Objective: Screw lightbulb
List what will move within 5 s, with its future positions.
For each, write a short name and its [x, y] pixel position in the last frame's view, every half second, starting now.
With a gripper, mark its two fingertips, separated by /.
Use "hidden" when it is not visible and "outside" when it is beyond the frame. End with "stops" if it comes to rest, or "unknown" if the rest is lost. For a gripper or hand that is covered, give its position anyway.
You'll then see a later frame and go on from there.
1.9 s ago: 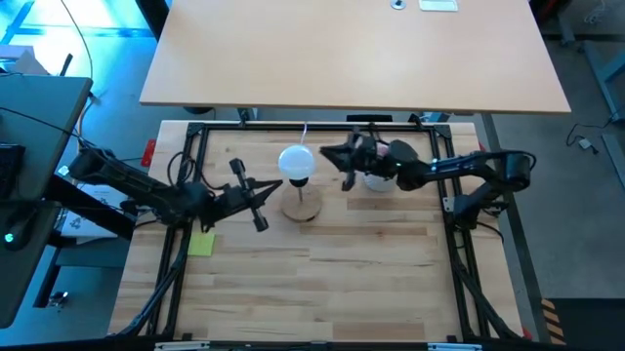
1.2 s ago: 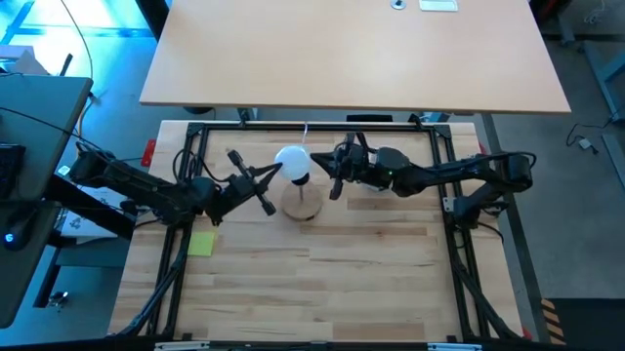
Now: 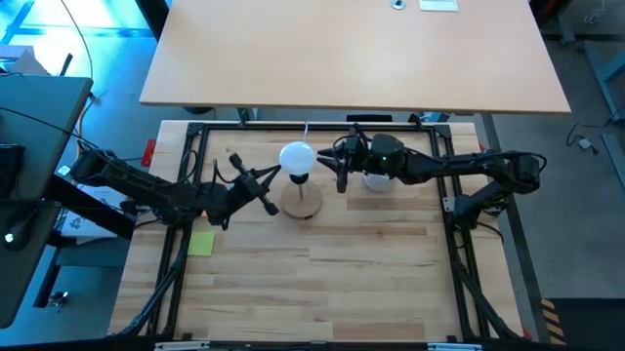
robot's left gripper: [281, 166]/[281, 166] [276, 173]/[276, 173] [282, 162]/[282, 162] [275, 166]/[275, 166] [281, 158]/[281, 158] [278, 164]/[278, 164] [273, 153]/[273, 153] [281, 158]/[281, 158] [279, 161]/[279, 161] [274, 148]/[274, 148] [280, 154]/[280, 154]
robot's right gripper: [317, 158]/[318, 153] [322, 141]/[323, 137] [316, 157]/[316, 157] [324, 149]/[324, 149] [319, 172]/[319, 172] [320, 149]/[320, 149] [317, 168]/[317, 168] [317, 164]/[317, 164] [318, 151]/[318, 151] [315, 169]/[315, 169] [316, 161]/[316, 161]

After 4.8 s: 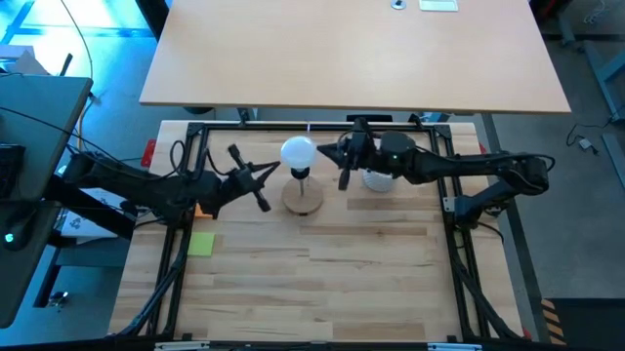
robot's left gripper: [280, 162]/[280, 162] [273, 147]/[273, 147] [283, 153]/[283, 153] [281, 157]/[281, 157] [275, 142]/[275, 142] [279, 144]/[279, 144] [284, 158]/[284, 158] [272, 144]/[272, 144] [272, 140]/[272, 140] [282, 149]/[282, 149] [289, 163]/[289, 163]
robot's right gripper: [318, 147]/[318, 147] [322, 159]/[322, 159] [318, 162]/[318, 162] [327, 147]/[327, 147] [322, 169]/[322, 169] [320, 177]/[320, 177] [327, 145]/[327, 145] [323, 157]/[323, 157] [321, 177]/[321, 177] [317, 166]/[317, 166] [322, 152]/[322, 152]

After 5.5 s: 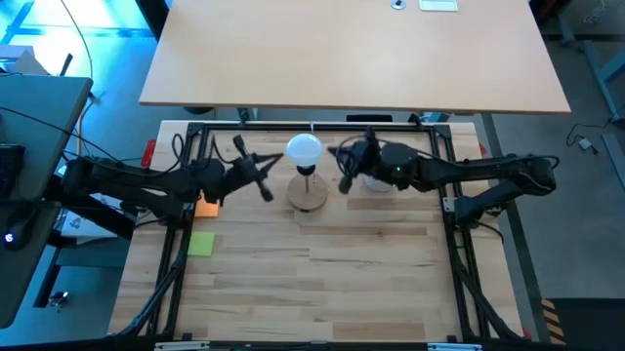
robot's left gripper: [283, 152]/[283, 152] [277, 138]/[277, 138] [287, 161]/[287, 161] [282, 155]/[282, 155] [276, 139]/[276, 139] [286, 164]/[286, 164] [266, 133]/[266, 133] [285, 157]/[285, 157] [276, 137]/[276, 137] [284, 151]/[284, 151] [277, 147]/[277, 147]
robot's right gripper: [328, 149]/[328, 149] [317, 179]/[317, 179] [321, 157]/[321, 157] [329, 151]/[329, 151] [319, 174]/[319, 174] [329, 140]/[329, 140] [320, 165]/[320, 165] [330, 134]/[330, 134] [321, 168]/[321, 168] [317, 154]/[317, 154] [326, 152]/[326, 152]

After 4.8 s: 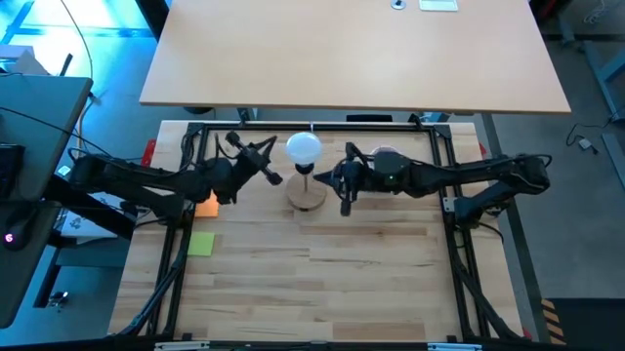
robot's left gripper: [277, 138]/[277, 138] [281, 152]/[281, 152] [273, 141]/[273, 141] [280, 152]/[280, 152] [281, 155]/[281, 155] [282, 142]/[282, 142] [281, 149]/[281, 149] [283, 137]/[283, 137] [286, 154]/[286, 154] [284, 139]/[284, 139] [287, 152]/[287, 152]
robot's right gripper: [315, 177]/[315, 177] [320, 153]/[320, 153] [327, 164]/[327, 164] [321, 156]/[321, 156] [329, 143]/[329, 143] [318, 176]/[318, 176] [325, 141]/[325, 141] [314, 173]/[314, 173] [324, 147]/[324, 147] [317, 167]/[317, 167] [321, 149]/[321, 149]

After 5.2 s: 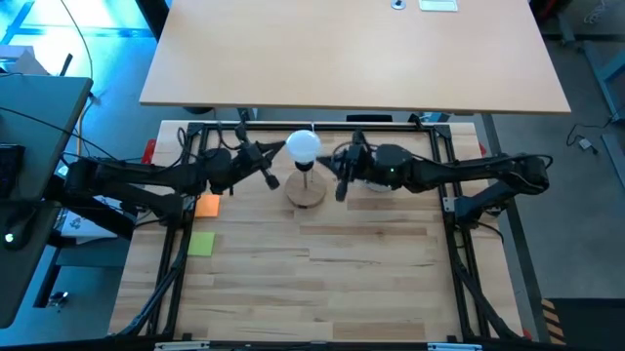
robot's left gripper: [286, 145]/[286, 145] [280, 145]/[280, 145] [285, 146]/[285, 146] [283, 151]/[283, 151] [283, 139]/[283, 139] [284, 146]/[284, 146] [283, 133]/[283, 133] [284, 145]/[284, 145] [277, 133]/[277, 133] [270, 153]/[270, 153] [277, 172]/[277, 172]
robot's right gripper: [318, 157]/[318, 157] [326, 147]/[326, 147] [317, 157]/[317, 157] [327, 145]/[327, 145] [316, 165]/[316, 165] [326, 140]/[326, 140] [314, 167]/[314, 167] [322, 144]/[322, 144] [315, 172]/[315, 172] [320, 177]/[320, 177] [300, 213]/[300, 213]

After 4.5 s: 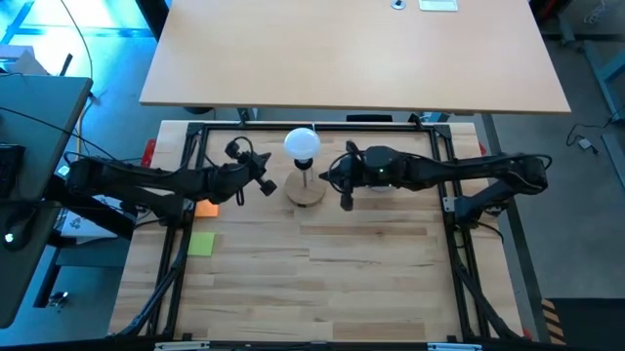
robot's left gripper: [270, 153]/[270, 153] [277, 172]/[277, 172] [273, 160]/[273, 160] [281, 135]/[281, 135] [289, 133]/[289, 133] [293, 149]/[293, 149] [283, 141]/[283, 141] [293, 154]/[293, 154] [286, 138]/[286, 138] [292, 156]/[292, 156] [286, 136]/[286, 136]
robot's right gripper: [320, 177]/[320, 177] [300, 213]/[300, 213] [316, 149]/[316, 149] [329, 142]/[329, 142] [322, 148]/[322, 148] [322, 127]/[322, 127] [331, 144]/[331, 144] [331, 134]/[331, 134] [327, 153]/[327, 153] [337, 126]/[337, 126] [325, 154]/[325, 154]

